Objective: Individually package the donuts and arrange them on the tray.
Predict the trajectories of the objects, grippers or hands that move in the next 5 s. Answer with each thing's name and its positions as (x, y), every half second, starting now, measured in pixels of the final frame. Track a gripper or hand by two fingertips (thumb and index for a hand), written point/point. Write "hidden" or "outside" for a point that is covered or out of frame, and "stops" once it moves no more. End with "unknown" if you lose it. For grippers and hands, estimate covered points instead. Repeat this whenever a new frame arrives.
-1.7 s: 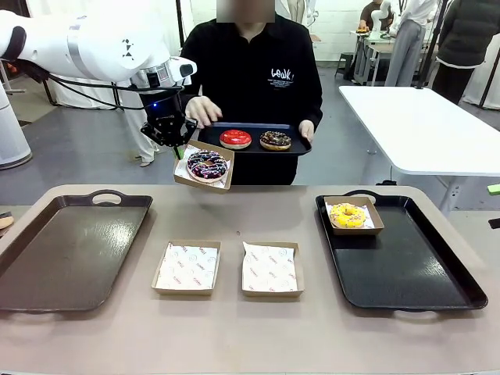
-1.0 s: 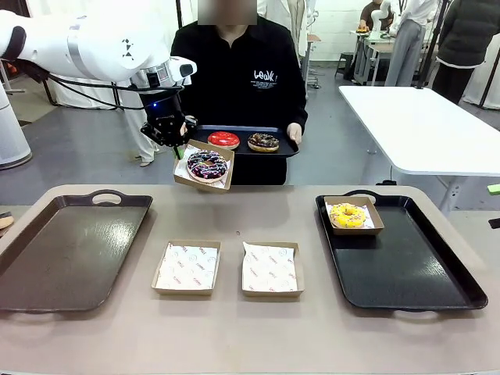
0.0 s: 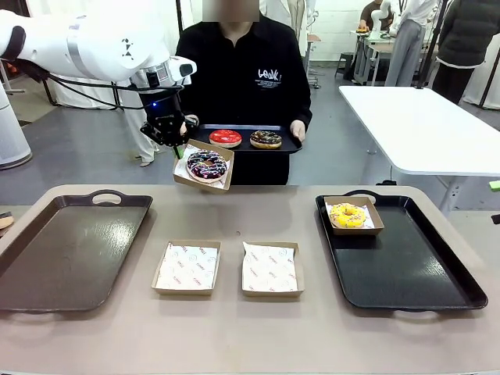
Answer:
striped chocolate donut: (207, 166) (161, 172) (120, 178) (106, 190) (104, 199) (104, 199) (103, 198) (100, 201) (95, 207) (96, 212) (97, 214)
paper-lined cardboard box: (204, 166) (155, 170) (112, 175) (99, 186) (97, 195) (96, 196) (96, 195) (92, 198) (88, 204) (89, 209) (90, 212)
hand on the left: (184, 133)/(186, 138) (193, 132)/(192, 138) (200, 131)/(196, 138) stops
robot's left gripper: (180, 156)/(180, 156) (137, 149)/(137, 149) (89, 165)/(88, 165) (77, 178)/(76, 178) (76, 185)/(75, 185) (75, 186)/(75, 186) (75, 186)/(75, 186) (70, 184)/(69, 184) (65, 199)/(65, 199) (66, 202)/(66, 202) (67, 205)/(66, 205)
robot's right gripper: (493, 221)/(489, 189) (480, 180)/(466, 152) (402, 185)/(371, 171) (360, 234)/(325, 227) (358, 244)/(323, 237) (358, 246)/(324, 239) (358, 246)/(323, 239) (332, 250)/(294, 245) (319, 259)/(281, 255) (319, 267)/(282, 265) (317, 269)/(280, 268)

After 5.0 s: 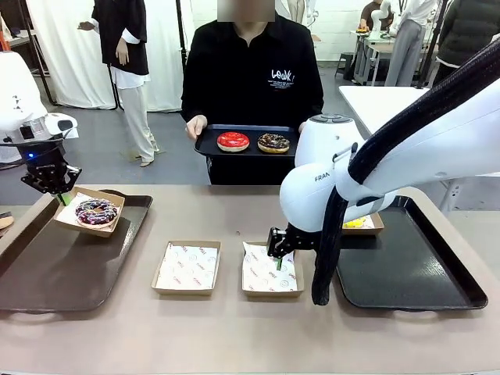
paper-lined cardboard box: (272, 270) (272, 270) (272, 270) (272, 270) (270, 270) (266, 267) (264, 250) (269, 198) (269, 160) (260, 158) (257, 161)
hand on the left: (198, 134)/(195, 141) (198, 135)/(195, 141) (198, 135)/(195, 141) (198, 135)/(195, 141) (199, 135)/(196, 141) (199, 135)/(196, 141) (199, 134)/(196, 141) (199, 133)/(196, 140) (198, 133)/(194, 140) (210, 123)/(205, 132) (241, 113)/(234, 122)
robot's left gripper: (67, 205)/(66, 205) (68, 206)/(68, 206) (65, 206)/(64, 206) (73, 205)/(57, 205) (73, 205)/(57, 205) (81, 201)/(49, 201) (88, 188)/(60, 200) (7, 152)/(2, 185) outside outside outside
robot's right gripper: (317, 269)/(280, 268) (316, 271)/(279, 270) (315, 271)/(279, 270) (302, 274)/(291, 273) (296, 273)/(295, 273) (294, 270)/(293, 270) (292, 257)/(291, 257) (303, 200)/(303, 200) (296, 155)/(296, 155) (292, 158)/(292, 158) (283, 158)/(282, 158)

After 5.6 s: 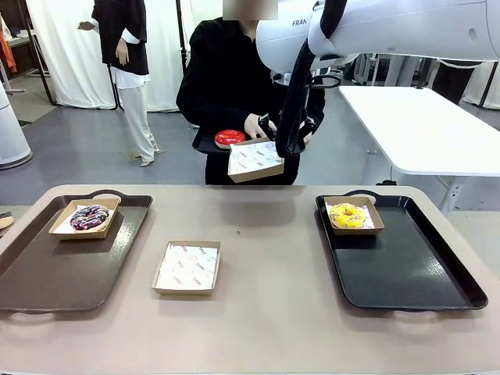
paper-lined cardboard box: (256, 159) (257, 160) (257, 161) (257, 162) (257, 162) (257, 162) (286, 152) (365, 167) (383, 186) (385, 203) (386, 217)
chocolate sprinkle donut: hidden hidden hidden (256, 159) (255, 161) (255, 161) (283, 153) (359, 170) (377, 189) (378, 206) (380, 220)
red glazed donut: (230, 139) (232, 140) (233, 141) (235, 142) (233, 141) (225, 143) (214, 144) (212, 141) (218, 141) (226, 141) (232, 141)
small black serving tray: (249, 139) (251, 140) (252, 141) (254, 141) (252, 141) (244, 142) (234, 144) (231, 141) (237, 141) (245, 141) (252, 141)
hand on the left: (270, 129)/(265, 138) (272, 136)/(266, 147) (274, 144)/(267, 157) (276, 151)/(269, 166) (220, 134)/(212, 147) (188, 135)/(182, 143) (183, 139)/(178, 144) (180, 136)/(175, 142) (186, 135)/(181, 141) (193, 134)/(189, 140) (199, 134)/(195, 140)
hand on the right: (302, 138)/(306, 145) (304, 139)/(307, 145) (305, 139)/(308, 146) (306, 140)/(309, 146) (305, 140)/(309, 147) outside (285, 141)/(290, 147) (285, 138)/(290, 144) (291, 138)/(296, 145) (299, 140)/(304, 146) (305, 141)/(310, 148)
robot's left gripper: outside outside outside outside outside outside outside (25, 127)/(6, 156) (85, 186)/(54, 198) (117, 230)/(82, 234) (149, 241)/(115, 241)
robot's right gripper: (283, 157)/(283, 157) (283, 157)/(283, 157) (284, 157)/(283, 157) (284, 157)/(284, 157) (284, 157)/(284, 157) (284, 157)/(284, 157) (307, 148)/(307, 148) (400, 156)/(400, 156) (437, 194)/(436, 194) (417, 210)/(417, 210) (416, 209)/(415, 209)

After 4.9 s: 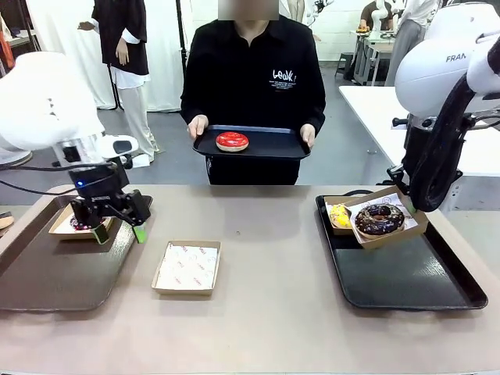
paper-lined cardboard box: (386, 217) (387, 217) (387, 216) (387, 216) (387, 226) (386, 243) (386, 257) (385, 259) (385, 261) (385, 264) (385, 266)
chocolate sprinkle donut: (380, 220) (380, 220) (380, 220) (380, 220) (381, 229) (382, 246) (382, 259) (379, 262) (380, 264) (381, 267) (381, 269)
robot's left gripper: (143, 241)/(108, 242) (164, 238)/(130, 234) (165, 239)/(130, 236) (165, 239)/(129, 236) (166, 238)/(131, 236) (176, 235)/(139, 236) (180, 244)/(143, 244) (180, 254)/(144, 254) (180, 257)/(143, 257) (180, 260)/(144, 259) (170, 265)/(160, 264)
robot's right gripper: (415, 210)/(415, 210) (416, 209)/(415, 209) (416, 209)/(416, 209) (416, 209)/(416, 209) (415, 213)/(414, 213) (419, 244)/(418, 244) (420, 254)/(419, 253) (417, 256)/(416, 256) (415, 255)/(414, 254) (415, 253)/(412, 253) (422, 254)/(405, 252)

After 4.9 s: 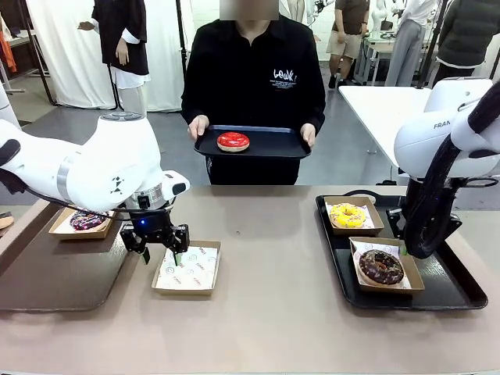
paper-lined cardboard box: (187, 268) (188, 268) (189, 268) (200, 242) (215, 209) (221, 194) (223, 189) (224, 186) (224, 188) (224, 189) (218, 188)
red glazed donut: (233, 141) (233, 141) (234, 141) (233, 141) (232, 141) (234, 138) (239, 134) (242, 136) (234, 162) (227, 187) (223, 188)
hand on the left: (200, 134)/(195, 140) (200, 134)/(196, 140) (201, 134)/(196, 140) (208, 128)/(202, 134) (217, 120)/(210, 126) (231, 119)/(222, 125) (248, 123)/(237, 127) (262, 130)/(250, 134) (257, 148)/(247, 158) (253, 167)/(245, 183) (229, 153)/(222, 165)
robot's left gripper: (167, 264)/(162, 264) (174, 264)/(160, 264) (169, 263)/(168, 263) (176, 246)/(175, 246) (191, 205)/(191, 205) (205, 183)/(204, 183) (206, 178)/(206, 178) stops
robot's right gripper: (432, 252)/(397, 248) (432, 252)/(398, 248) (443, 238)/(399, 232) (468, 217)/(437, 194) outside/(489, 168) outside outside stops

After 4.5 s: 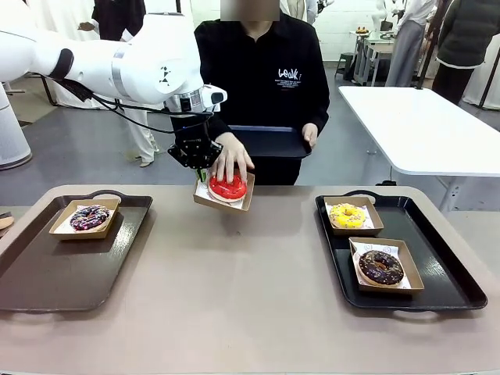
paper-lined cardboard box: (224, 189) (218, 188) (212, 188) (157, 198) (87, 217) (58, 230) (56, 230) (58, 232) (64, 241) (67, 250) (73, 256)
red glazed donut: (227, 187) (223, 188) (218, 188) (166, 199) (98, 219) (69, 232) (67, 233) (69, 235) (75, 243) (78, 250) (83, 258)
small black serving tray: (255, 141) (249, 143) (243, 145) (239, 147) (245, 145) (272, 137) (306, 124) (333, 114) (372, 116) (403, 127) (419, 138)
hand on the left: (253, 167)/(245, 183) (229, 153)/(222, 165) (206, 139)/(200, 147) (191, 137)/(185, 143) (194, 141)/(190, 148) (226, 137)/(228, 146) (273, 128)/(278, 138) (323, 123)/(327, 129) (374, 127)/(377, 132) (413, 140)/(416, 145) (433, 152)/(436, 160)
hand on the right: (307, 141)/(312, 147) (302, 142)/(306, 148) (296, 143)/(301, 149) (292, 144)/(297, 150) (294, 140)/(301, 146) (306, 127)/(318, 131) (320, 111)/(337, 110) (326, 100)/(343, 99) (342, 104)/(356, 103) (366, 114)/(379, 114) (384, 122)/(396, 122)
robot's left gripper: (203, 179)/(202, 179) (203, 179)/(202, 179) (203, 179)/(202, 179) (139, 180)/(138, 180) (64, 210)/(64, 210) (32, 221)/(32, 221) (33, 221)/(32, 221) (34, 222)/(34, 222) (42, 231)/(42, 231) (45, 240)/(45, 240) (51, 247)/(51, 247)

